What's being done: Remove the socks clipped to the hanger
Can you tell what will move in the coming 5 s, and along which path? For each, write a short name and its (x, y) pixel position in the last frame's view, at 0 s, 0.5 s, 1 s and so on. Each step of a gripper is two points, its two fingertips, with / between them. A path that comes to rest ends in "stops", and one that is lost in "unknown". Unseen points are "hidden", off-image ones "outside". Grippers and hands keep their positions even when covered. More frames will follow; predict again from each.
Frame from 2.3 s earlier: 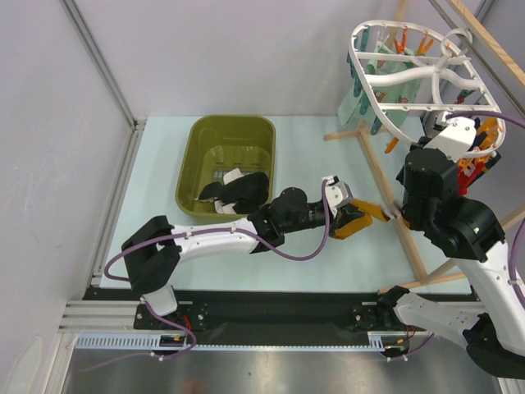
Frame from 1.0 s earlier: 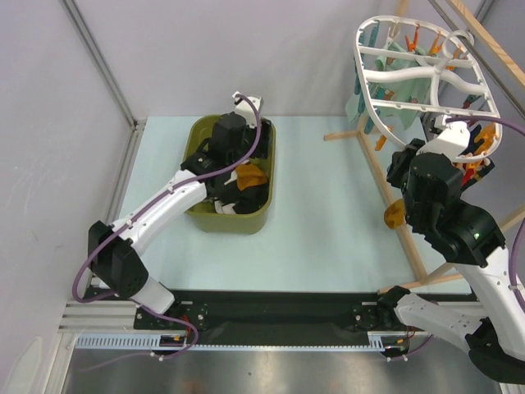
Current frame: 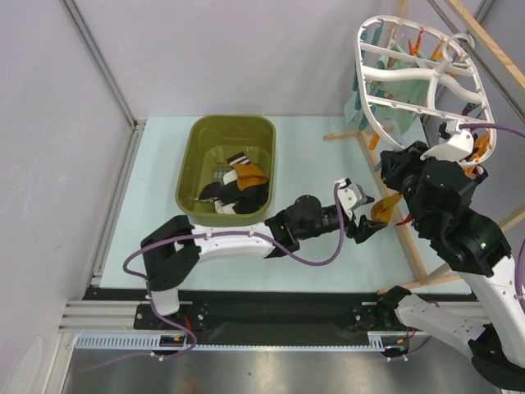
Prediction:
mustard sock with striped cuff: (387, 205) (391, 213) (389, 223) (379, 216) (372, 211) (373, 211) (374, 211) (375, 206) (376, 199) stops
red sock: (418, 210) (423, 215) (429, 218) (422, 215) (416, 213) (415, 213) (414, 214) (414, 215) (413, 216) (410, 215) (408, 214)
robot's left gripper: (374, 200)/(386, 222) (404, 197)/(413, 212) (404, 208)/(404, 208) (389, 203)/(389, 203) (380, 201)/(380, 201) (384, 208)/(384, 208) (381, 203)/(381, 203) (382, 201)/(382, 201) (377, 199)/(377, 199) (368, 193)/(368, 193) (373, 199)/(373, 199)
robot's right gripper: (385, 153)/(389, 154) (386, 157)/(390, 159) (393, 168)/(409, 174) (405, 172)/(425, 180) (397, 162)/(419, 171) (400, 160)/(420, 170) (400, 164)/(420, 175) (401, 155)/(421, 166) (401, 163)/(418, 171) (409, 166)/(428, 176) (391, 163)/(409, 171)

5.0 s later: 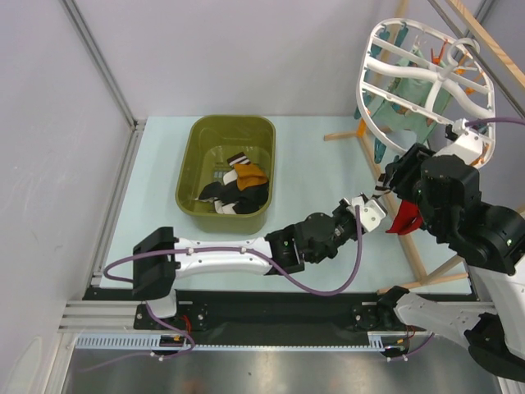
mustard sock with striped cuff: (377, 198) (369, 203) (375, 212) stops
red sock: (408, 214) (411, 206) (415, 204) (417, 204) (418, 204) (417, 204) (417, 204) (415, 204) stops
red sock: (422, 218) hidden (438, 204) (439, 205) (439, 205) (439, 205) stops
robot's left gripper: (374, 201)/(374, 201) (372, 200)/(372, 200) (381, 203)/(381, 203) (381, 202)/(381, 202) (374, 189)/(384, 204) (384, 151)/(397, 169) (399, 161)/(410, 177) (399, 153)/(412, 166) (395, 157)/(408, 170) (392, 153)/(406, 167) (397, 152)/(408, 164)
robot's right gripper: (390, 165)/(409, 173) (371, 201)/(398, 201) (354, 224)/(381, 216) (361, 224)/(366, 222) (364, 225)/(364, 225) (362, 226)/(362, 226) (360, 228)/(360, 228) stops

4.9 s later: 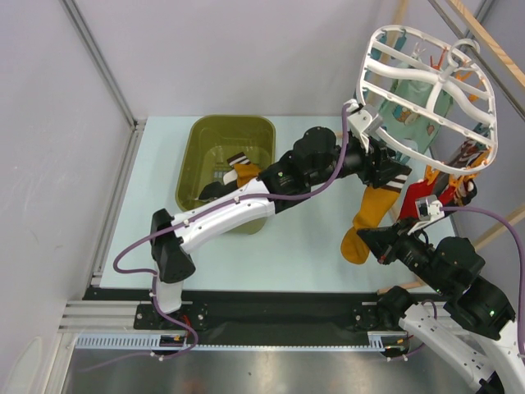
mustard sock with striped cuff: (373, 213) (372, 215) (370, 220) (361, 232) (350, 244) (327, 247) (302, 231) (285, 208) (257, 168) hidden hidden
red sock: (413, 204) (410, 202) (409, 201) (411, 200) (412, 199) (413, 199) (402, 193) (408, 194) stops
red sock: (436, 205) (433, 205) (432, 204) (431, 204) (432, 206) (432, 208) (421, 208) (424, 208) (428, 204) stops
robot's left gripper: (395, 153)/(407, 166) (401, 151)/(412, 163) (408, 157)/(408, 157) (409, 156)/(409, 156) (409, 156)/(409, 157) (407, 157)/(407, 157) (403, 154)/(403, 154) (405, 151)/(405, 151) stops
robot's right gripper: (359, 229)/(359, 229) (359, 229)/(359, 229) (359, 229)/(359, 229) (355, 231)/(355, 231) (352, 229)/(352, 229) (325, 236)/(325, 236) (299, 222)/(299, 222) (280, 193)/(280, 193) (260, 155)/(260, 155) (236, 168)/(248, 164) (239, 172)/(260, 167)

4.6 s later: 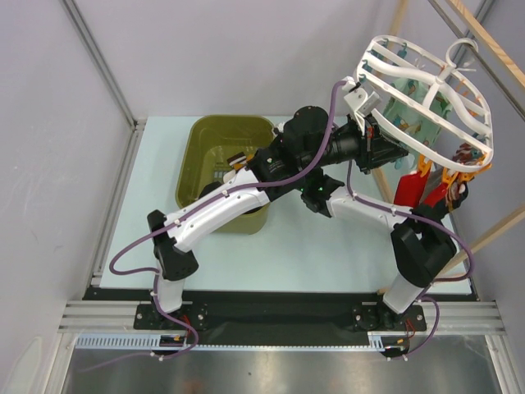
red sock: (409, 193) (406, 191) (407, 193) (410, 196) (403, 195) (406, 195) (390, 200) (391, 199) (394, 199) (397, 199) (391, 199)
red sock: (431, 202) (429, 202) (427, 202) (427, 204) (427, 202) (427, 203) (419, 206) (415, 209) (415, 210) (418, 209) (411, 214)
robot's left gripper: (406, 149)/(406, 149) (405, 148)/(405, 148) (404, 148)/(404, 148) (404, 148)/(404, 148) (402, 147)/(402, 148) (397, 152)/(397, 152) stops
robot's right gripper: (238, 171)/(255, 167) (239, 174)/(260, 168) (245, 183)/(266, 174) (276, 207)/(296, 197) (320, 238)/(337, 229) (376, 215)/(398, 213) (379, 212)/(409, 213) (397, 193)/(423, 196) (374, 192)/(403, 192) (364, 204)/(396, 205) (382, 199)/(389, 200)

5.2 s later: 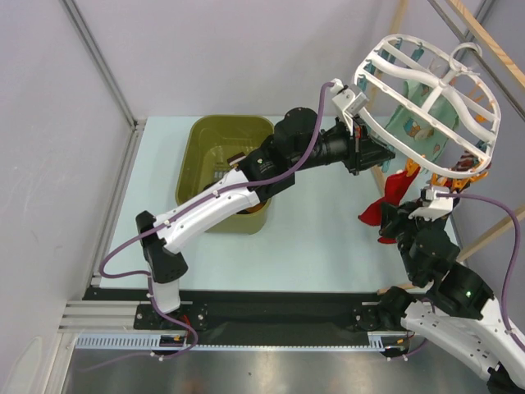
red sock: (388, 199) (371, 210) (372, 210) (370, 212) (368, 213) (369, 213) (369, 212) (367, 213) (367, 213) (360, 219) (347, 226)
red sock: (408, 216) (416, 205) (419, 208) (422, 208) (420, 207) stops
robot's left gripper: (393, 152)/(393, 152) (374, 149)/(380, 155) (360, 147)/(371, 159) (393, 166)/(403, 183) (406, 160)/(416, 176) (405, 158)/(415, 174) (407, 157)/(417, 170) (408, 157)/(418, 170) (417, 165)/(417, 165) stops
robot's right gripper: (383, 202)/(383, 202) (372, 212)/(372, 212) (369, 213)/(369, 213) (369, 213)/(369, 213) (368, 214)/(368, 214) (367, 214)/(367, 214) (367, 214)/(367, 214) (366, 214)/(366, 214) (366, 214)/(366, 214) (370, 217)/(370, 217) (345, 228)/(345, 228)

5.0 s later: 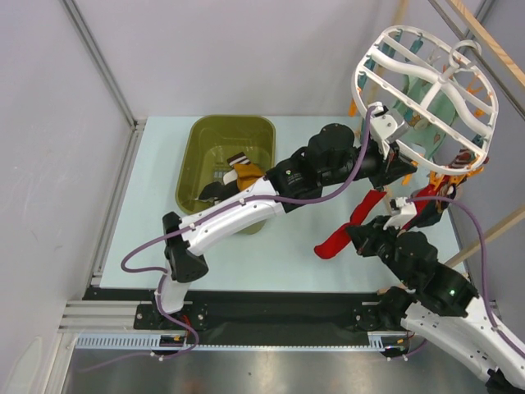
red sock: (349, 226) (310, 220) (285, 180) (246, 172) (234, 190) (235, 198) stops
red sock: (417, 205) (408, 202) (418, 201) (422, 199) (407, 192) (393, 187) (388, 183) (386, 180) (385, 178) (377, 181) (368, 186)
white clip hanger: (425, 99) (423, 103) (423, 104) (423, 105) (420, 99) (418, 95) (416, 90) (415, 88) stops
robot's left gripper: (414, 165)/(414, 166) (414, 161)/(414, 161) (414, 164)/(414, 164) (418, 162)/(418, 162) (405, 148)/(405, 149) (395, 133)/(395, 134) (390, 130)/(391, 130) (381, 123)/(381, 123) (382, 123)/(382, 123) (380, 124)/(380, 125) (339, 134)/(358, 142)
robot's right gripper: (347, 227)/(347, 227) (308, 222)/(308, 222) (285, 170)/(285, 170) (247, 144)/(247, 144) (243, 173)/(263, 165) (268, 207)/(287, 194) (313, 216)/(335, 207) (346, 205)/(376, 207) (353, 189)/(386, 195) (371, 188)/(372, 189) (350, 193)/(350, 193)

